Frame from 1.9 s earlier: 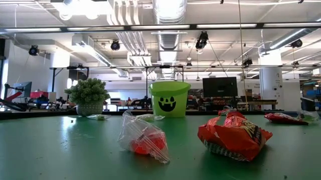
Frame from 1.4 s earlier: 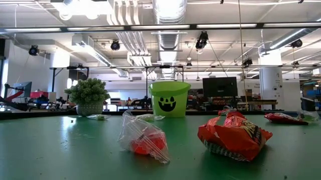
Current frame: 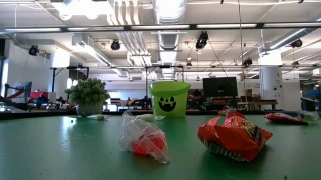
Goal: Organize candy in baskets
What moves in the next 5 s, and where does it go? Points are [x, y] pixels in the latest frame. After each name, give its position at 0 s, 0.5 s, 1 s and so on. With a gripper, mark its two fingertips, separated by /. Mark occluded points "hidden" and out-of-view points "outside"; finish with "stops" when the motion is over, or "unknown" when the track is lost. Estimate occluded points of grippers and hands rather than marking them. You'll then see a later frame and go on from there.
robot's left gripper: outside outside outside outside outside outside/[1, 0] [56, 12]/[62, 6] [82, 23]/[89, 20] [83, 21]/[89, 18] [82, 18]/[87, 15] [82, 18]/[87, 15]
robot's right gripper: outside outside outside/[275, 1] outside/[267, 2] [265, 1]/[270, 8] [257, 37]/[268, 38] [254, 69]/[263, 68] [266, 90]/[275, 90] [272, 104]/[286, 104] [277, 122]/[292, 121] [289, 132]/[290, 131]

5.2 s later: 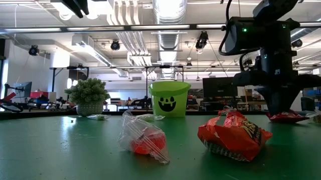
dark red candy packet: [286, 118] [255, 87] [202, 43] [170, 17] [147, 10] [125, 7] [126, 4] [125, 5] [125, 5] hidden hidden
robot's left gripper: [82, 18]/[87, 15] [80, 18]/[86, 15] [94, 12]/[100, 6] [107, 8]/outside [119, 6]/outside [118, 7]/outside [120, 4]/[123, 1] [122, 2]/[122, 2] [121, 3]/[121, 3] outside outside
robot's right gripper: [281, 121]/[282, 121] [247, 85]/[247, 85] [193, 39]/[193, 40] [171, 16]/[171, 17] [142, 6]/[142, 6] outside outside outside outside outside outside

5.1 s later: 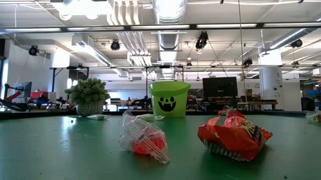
green candy in clear wrapper: [149, 118] [149, 118] [149, 118] [149, 118] [149, 118] [149, 118] [149, 118] [149, 118] [149, 116] [160, 100] [180, 55]
robot's right gripper: outside outside outside outside [152, 42]/[152, 43] [151, 84]/[147, 82] [143, 98]/[140, 98] [146, 114]/[143, 113] [147, 117]/[147, 117] [159, 99]/[159, 99] [173, 57]/[174, 57]

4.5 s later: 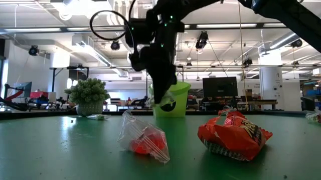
green candy in clear wrapper: [160, 100] [180, 55] [191, 28] hidden hidden hidden hidden hidden hidden hidden hidden
robot's right gripper: [159, 99]/[159, 99] [173, 57]/[174, 57] [202, 2]/[202, 2] outside outside outside outside outside outside outside outside

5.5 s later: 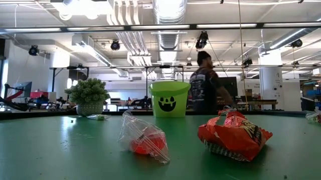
orange Reese's packet: [234, 137] [234, 137] [234, 137] [234, 137] [234, 137] [236, 136] [223, 111] [184, 51] [163, 24] [169, 46] [175, 58]
robot's right gripper: outside outside outside outside/[202, 11] [254, 95]/[220, 101] [268, 128]/[234, 129] [249, 118]/[248, 118] [181, 27]/[181, 27] [170, 28]/[171, 28] [176, 50]/[176, 50] [179, 59]/[180, 59]

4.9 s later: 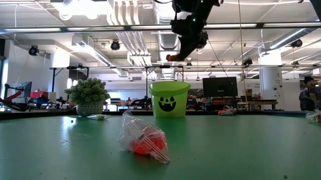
green candy in clear wrapper: [98, 117] [98, 117] [98, 117] [98, 117] [98, 117] [98, 117] [97, 116] [96, 115] [95, 114] [107, 80] [121, 44]
robot's left gripper: outside outside [97, 26]/[104, 26] [103, 42]/[105, 45] [103, 76]/[102, 77] [105, 94]/[100, 95] [102, 106]/[95, 107] [101, 122]/[94, 123] [93, 120]/[93, 120] [107, 90]/[107, 89] [130, 30]/[130, 30]
robot's right gripper: [181, 58]/[182, 59] [177, 65]/[178, 66] [176, 59]/[177, 59] [182, 46]/[183, 46] [188, 45]/[188, 45] [189, 45]/[189, 45] [189, 45]/[189, 45] [190, 46]/[191, 46] [195, 46]/[196, 46] [191, 31]/[191, 33] [180, 9]/[180, 12]

